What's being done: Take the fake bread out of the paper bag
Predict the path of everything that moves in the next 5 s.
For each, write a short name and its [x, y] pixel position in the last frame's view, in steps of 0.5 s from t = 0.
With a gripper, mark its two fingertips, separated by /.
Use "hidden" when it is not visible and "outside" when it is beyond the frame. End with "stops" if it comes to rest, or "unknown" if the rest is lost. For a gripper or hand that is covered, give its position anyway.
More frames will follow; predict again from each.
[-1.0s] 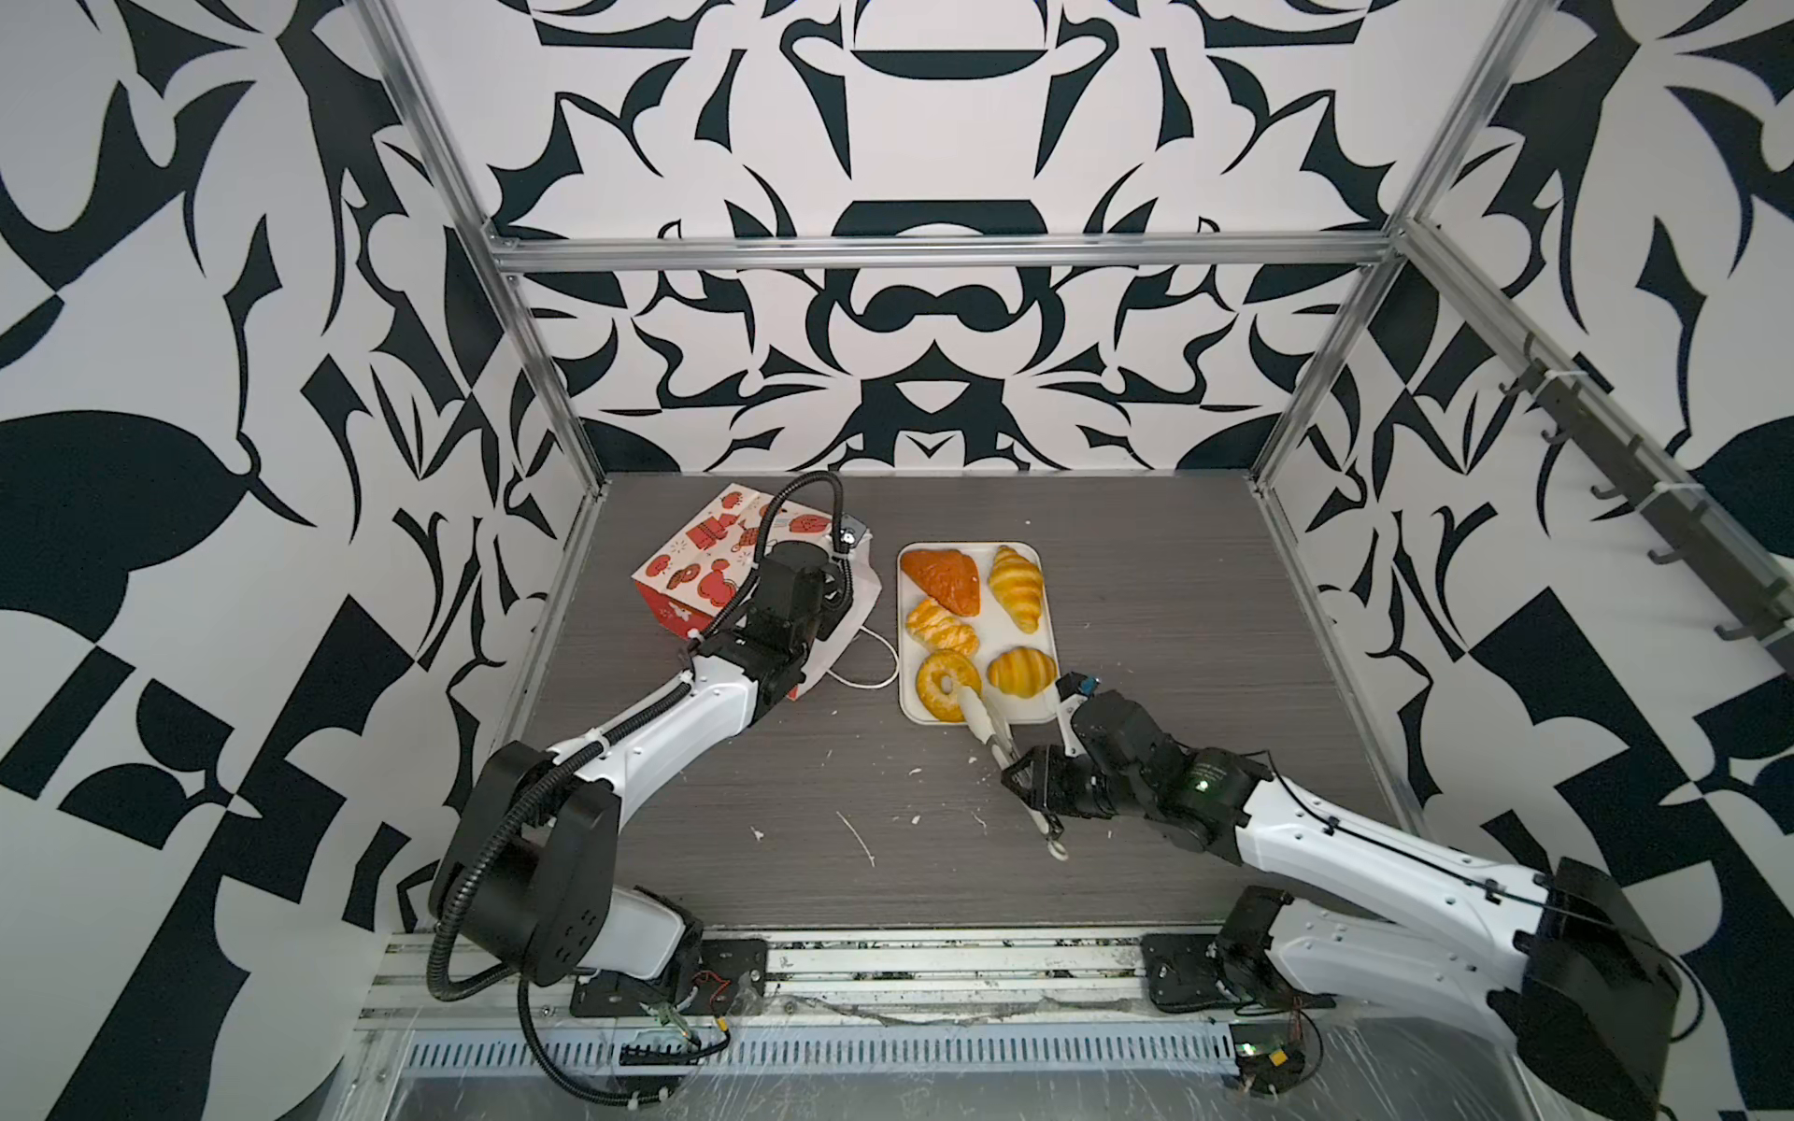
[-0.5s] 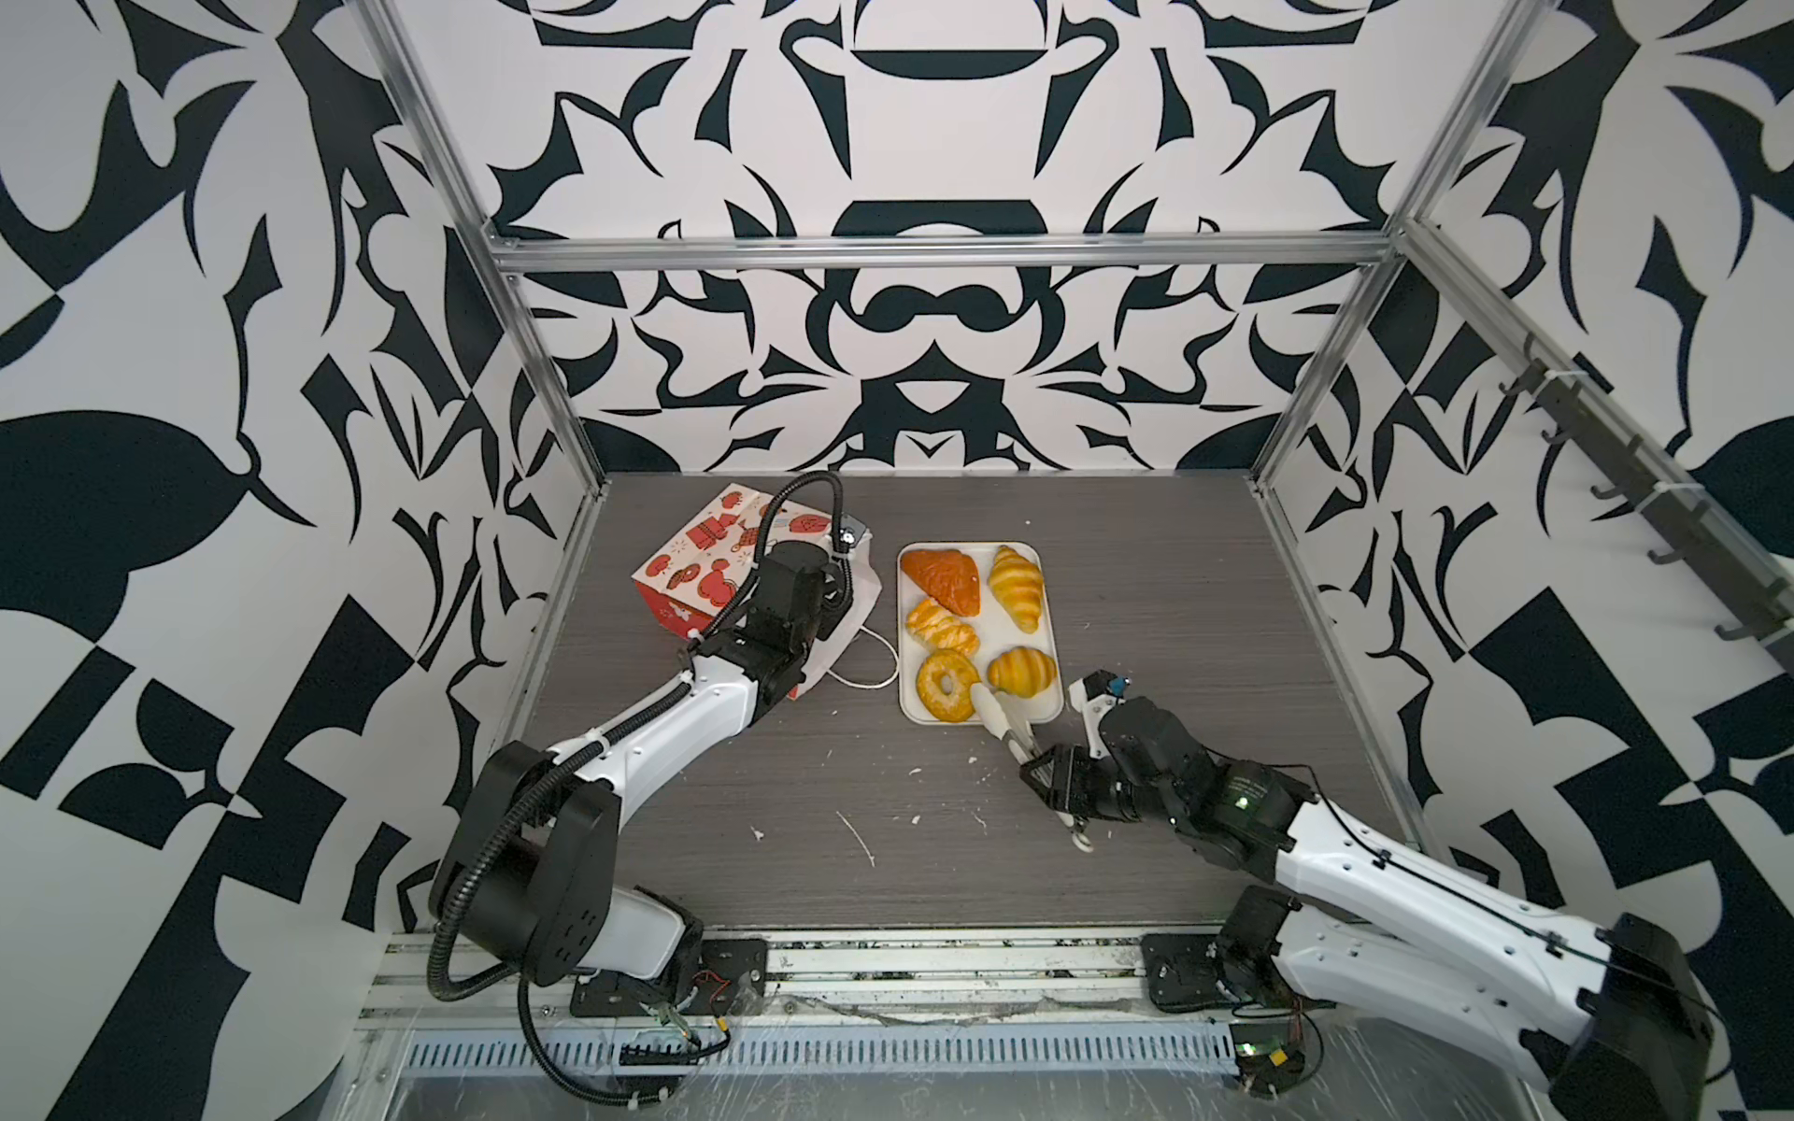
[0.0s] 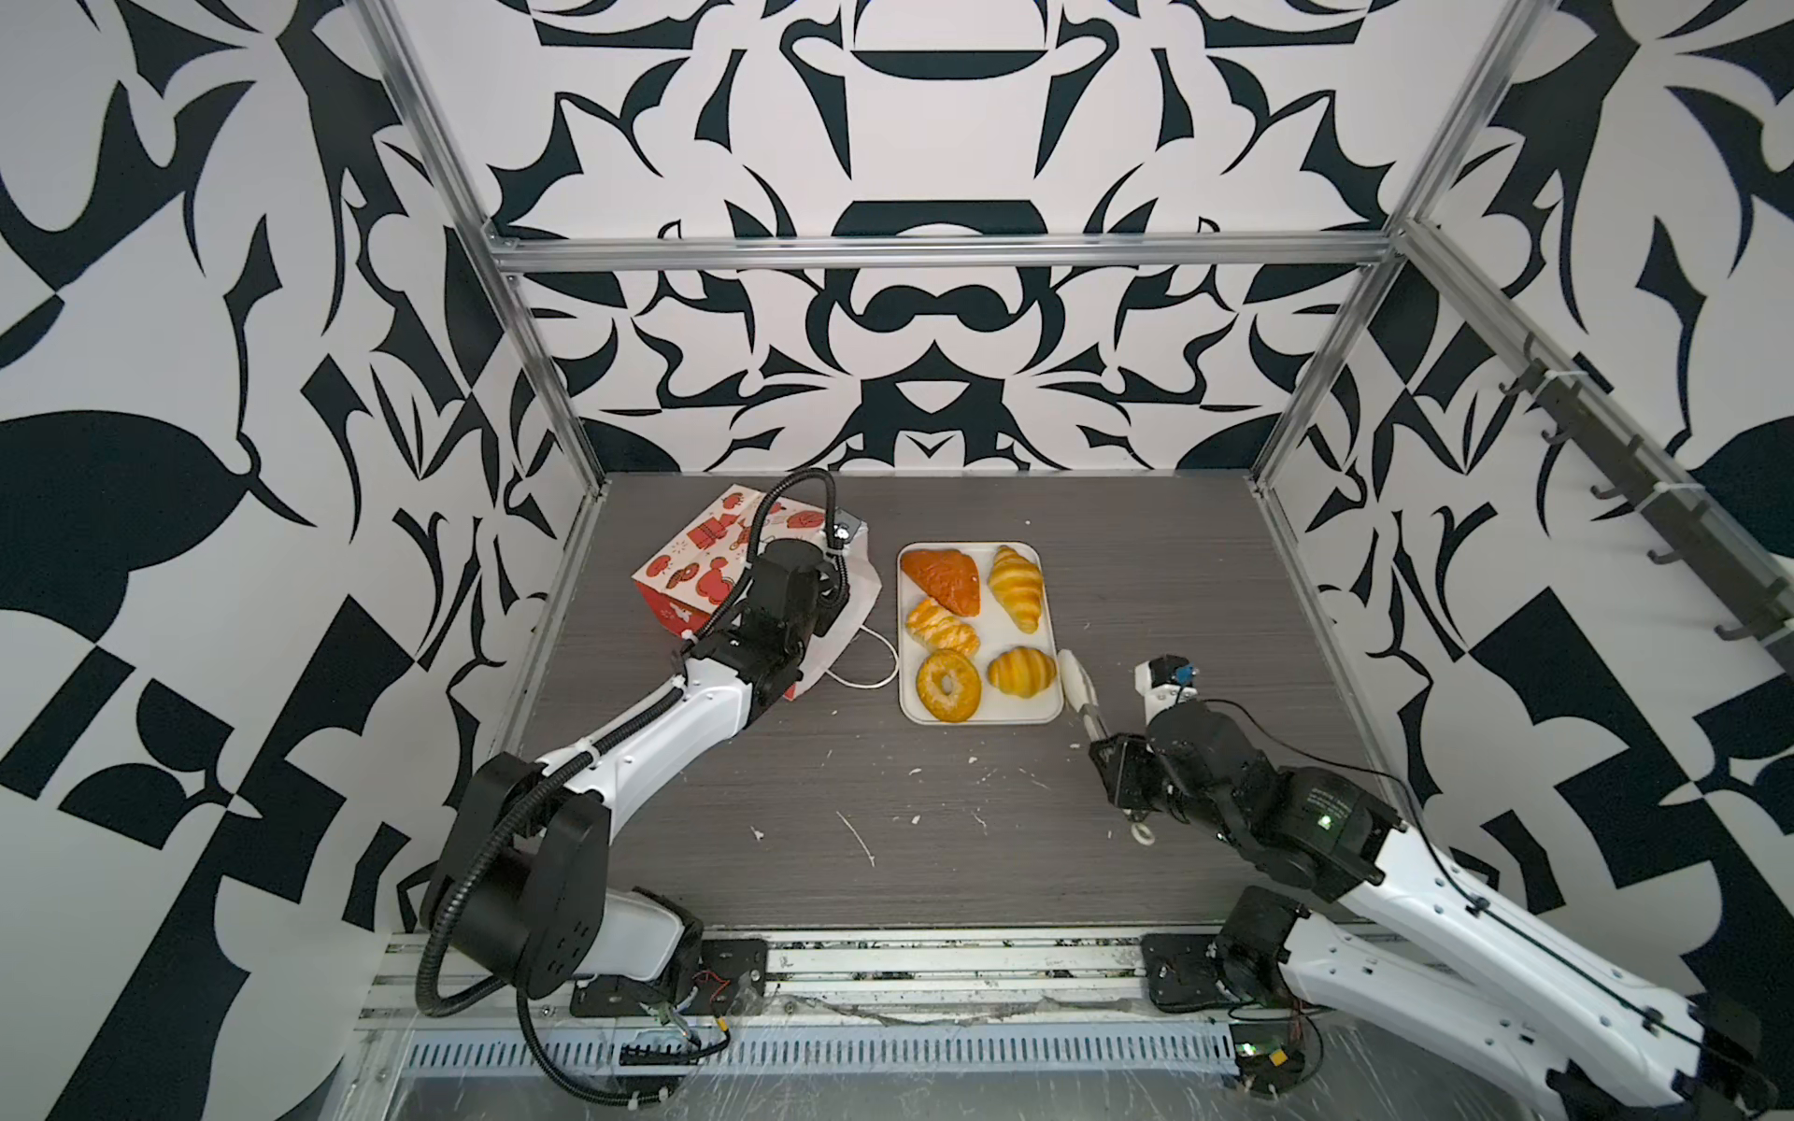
red and white paper bag: [757, 580] [776, 575] [813, 567] [831, 558] [850, 553] [867, 555] [860, 549] [848, 541] stops
cream-tipped metal tongs: [1102, 737] [1166, 675] [1153, 684] stops
robot's left gripper: [810, 556]/[812, 557] [793, 535]/[795, 536] [785, 526]/[787, 526] [782, 509]/[784, 509] [800, 514]/[802, 514] [820, 521]/[822, 521] [818, 518]/[819, 517] [780, 508]/[782, 508] [763, 504]/[810, 490] [680, 483]/[758, 475] [638, 626]/[718, 618]
robot's right gripper: [1092, 749]/[1111, 751] [1154, 685]/[1180, 689] [1139, 690]/[1183, 699] [1151, 650]/[1208, 665] [1150, 659]/[1207, 673] [1143, 661]/[1198, 674] [1137, 668]/[1191, 681] [1132, 670]/[1185, 682] [1131, 668]/[1183, 680] [1141, 650]/[1194, 664] [1155, 639]/[1209, 650]

